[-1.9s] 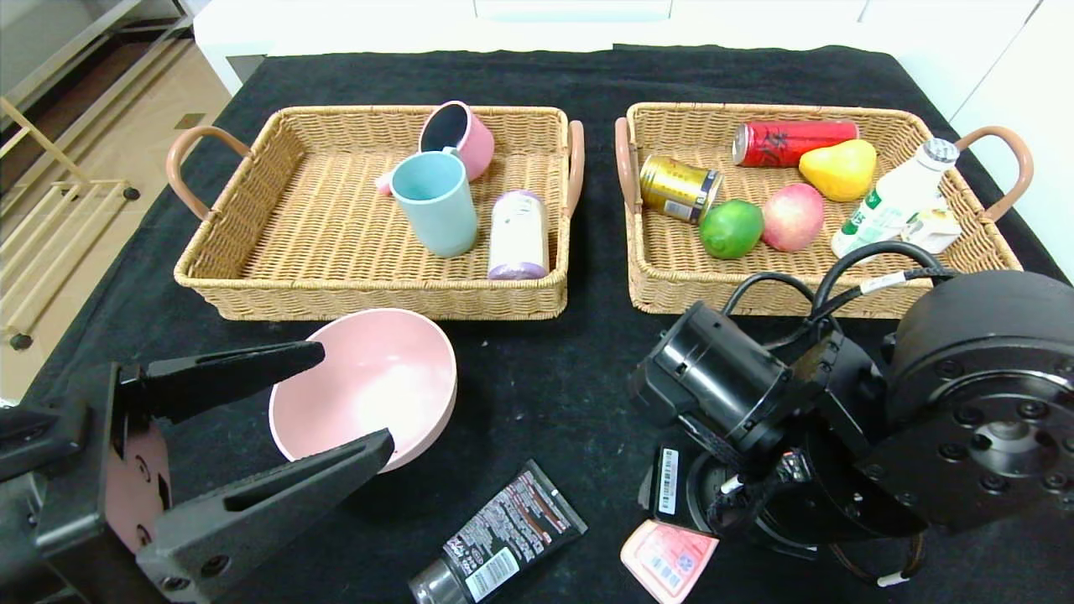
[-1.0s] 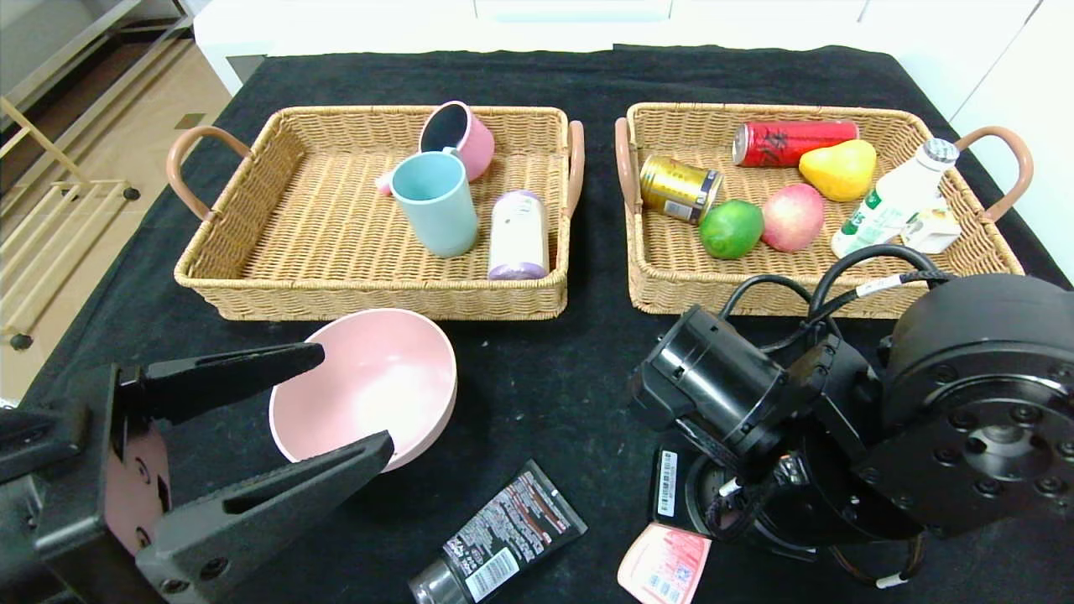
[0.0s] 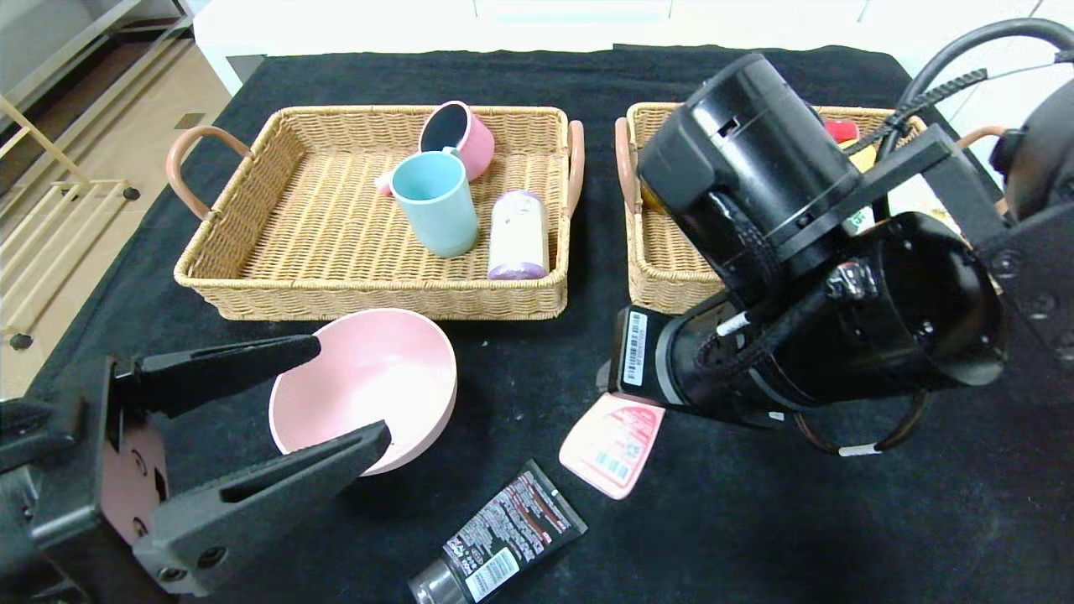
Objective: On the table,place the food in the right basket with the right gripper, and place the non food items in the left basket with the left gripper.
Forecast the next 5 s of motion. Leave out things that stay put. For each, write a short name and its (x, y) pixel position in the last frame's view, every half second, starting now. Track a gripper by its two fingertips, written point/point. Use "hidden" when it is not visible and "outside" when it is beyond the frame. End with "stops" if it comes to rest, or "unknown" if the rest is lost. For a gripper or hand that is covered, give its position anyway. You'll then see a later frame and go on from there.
small pink bottle: (619, 431) (572, 339) (527, 254) (506, 223) (487, 224) (472, 233) (458, 230) stops
light blue mug: (435, 201) (435, 201) (435, 201) (435, 201) (435, 201) (420, 197) (398, 190) stops
left gripper: (388, 431)/(319, 346) (386, 430)/(317, 345) (385, 430)/(316, 344) (387, 431)/(318, 345) (388, 429)/(319, 343) (388, 428)/(319, 343) (389, 431)/(322, 346) (395, 436)/(326, 351) (404, 436)/(332, 356) (418, 445)/(341, 366) (423, 436)/(337, 364)
right gripper: (602, 381)/(654, 403) (558, 298)/(606, 318) (517, 223)/(561, 241) (496, 195)/(538, 215) (477, 200)/(517, 220) (459, 207)/(505, 229) (454, 214)/(521, 224) (494, 255)/(587, 231) (585, 349)/(670, 289) (688, 414)/(744, 324) (738, 443)/(781, 341)

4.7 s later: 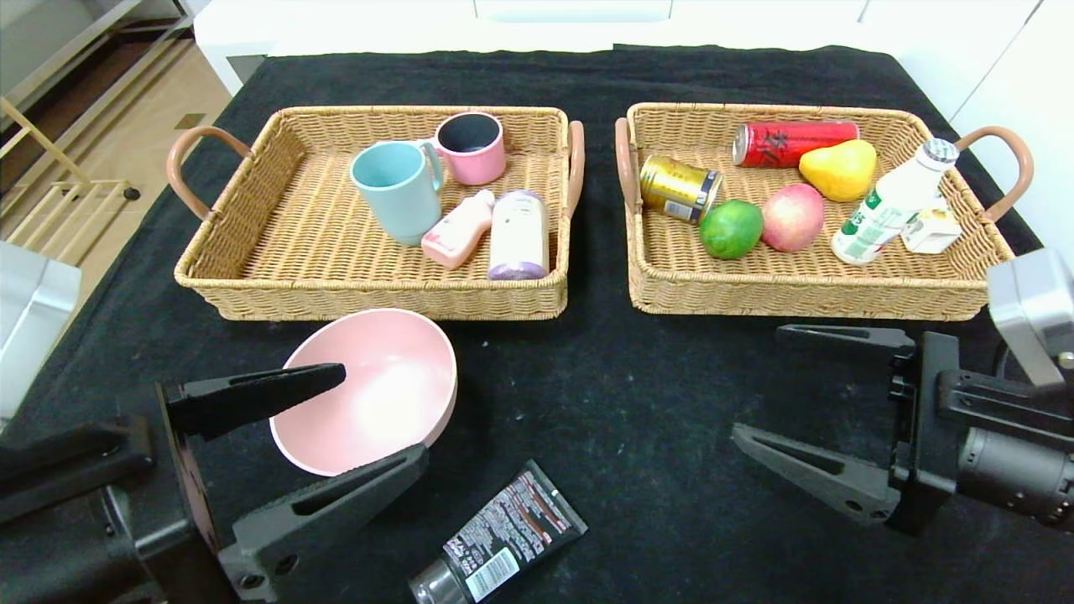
pink bowl: (362, 391) (362, 391) (362, 391) (362, 391) (362, 391) (362, 391) (364, 393) (363, 391) (362, 389) (338, 389) (259, 345)
left gripper: (426, 453)/(346, 372) (420, 422)/(329, 357) (414, 390)/(313, 341) (430, 400)/(339, 349) (451, 417)/(372, 361) (470, 433)/(403, 372) (460, 432)/(409, 382) (441, 421)/(420, 400) (435, 416)/(425, 406) (415, 408)/(405, 398) (360, 355)/(347, 348)
right gripper: (732, 431)/(777, 331) (743, 452)/(785, 349) (754, 474)/(793, 368) (756, 478)/(794, 371) (757, 479)/(795, 372) (758, 480)/(795, 373) (756, 480)/(793, 374) (754, 483)/(792, 376) stops

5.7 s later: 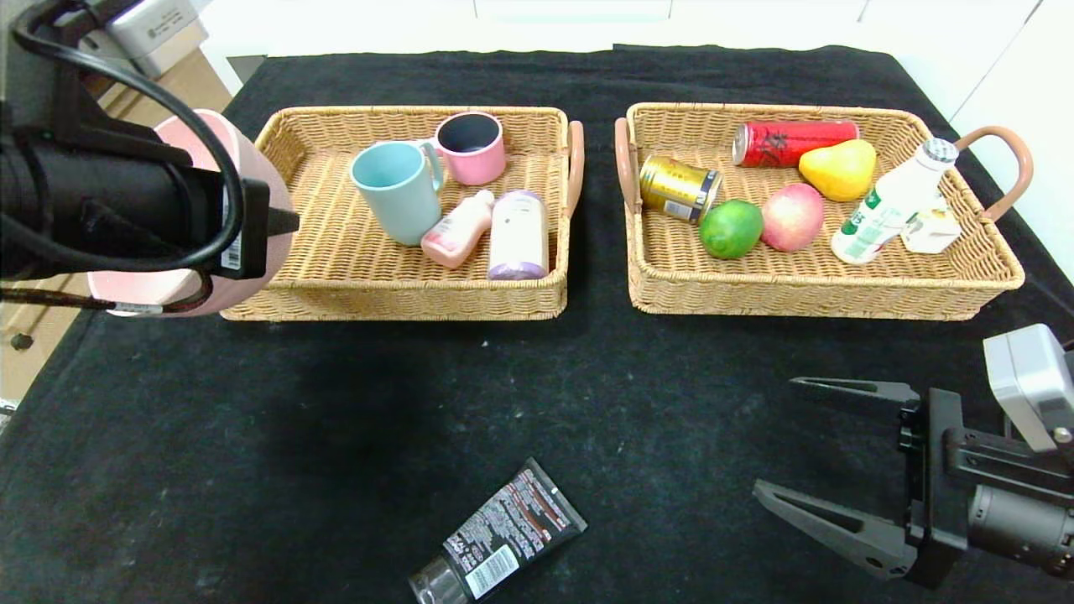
pink bowl: (190, 215) (220, 186) (253, 177) (292, 200) (292, 218) stops
left gripper: (299, 221)/(285, 213) (316, 198)/(303, 189) (341, 191)/(328, 182) (375, 197)/(353, 183) (403, 216)/(352, 179) (445, 282)/(378, 234) (483, 385)/(403, 338) (493, 524)/(406, 463) (498, 587)/(420, 520) (493, 600)/(424, 541) (493, 597)/(428, 543)

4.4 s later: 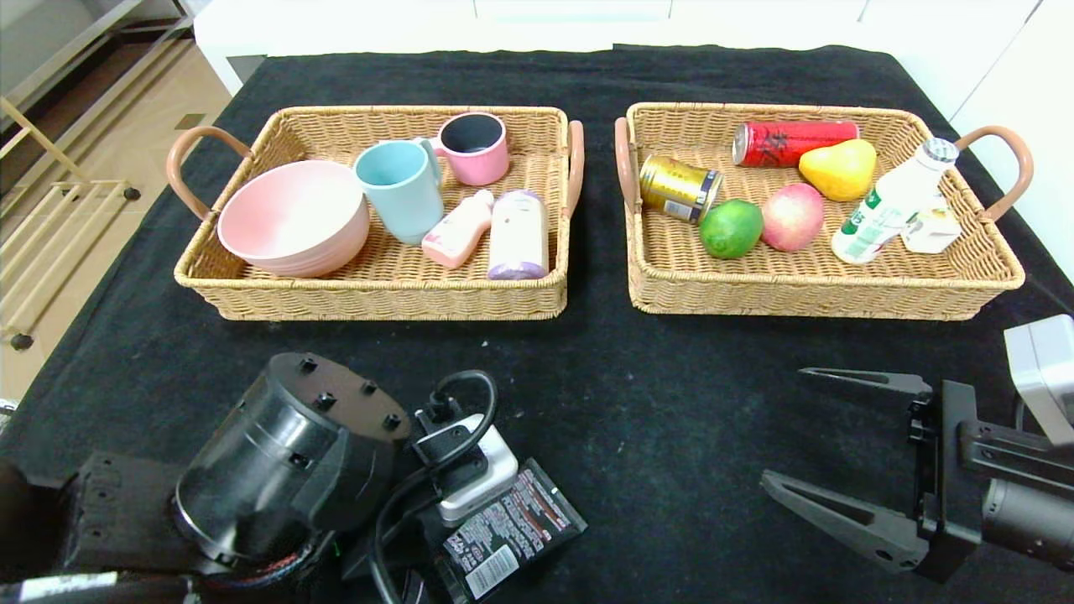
black tube: (502, 539) (502, 539) (502, 539) (502, 538) (503, 537) (504, 532) (506, 491) (490, 423) (464, 327) (459, 226) (458, 177)
left gripper: (493, 601)/(423, 540) (493, 598)/(427, 543) (492, 595)/(432, 545) (491, 592)/(437, 547) (486, 588)/(442, 549) (482, 581)/(447, 548) (487, 541)/(451, 509) (492, 473)/(444, 446) (483, 373)/(431, 354) (486, 271)/(433, 255) (484, 220)/(434, 206)

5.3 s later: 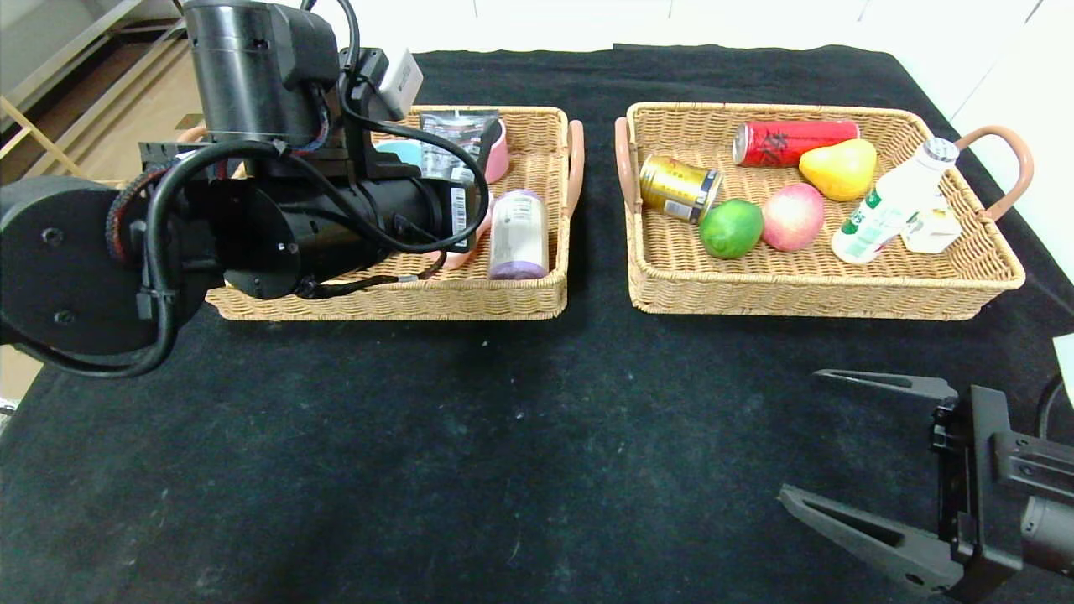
black tube: (455, 164) (459, 156) (463, 176) (468, 203) (473, 230) stops
left gripper: (478, 206)/(431, 193) (480, 198)/(434, 185) (486, 203)/(431, 182) (493, 211)/(425, 181) (501, 219)/(420, 180) (431, 299)/(340, 251) (301, 407)/(185, 366) (176, 445)/(49, 408) outside outside outside
right gripper: (779, 492)/(814, 372) (777, 494)/(812, 374) (777, 493)/(812, 373) (777, 490)/(811, 371) (777, 487)/(811, 369) (781, 456)/(822, 356) (833, 412)/(882, 336) (918, 408)/(973, 344) outside outside outside

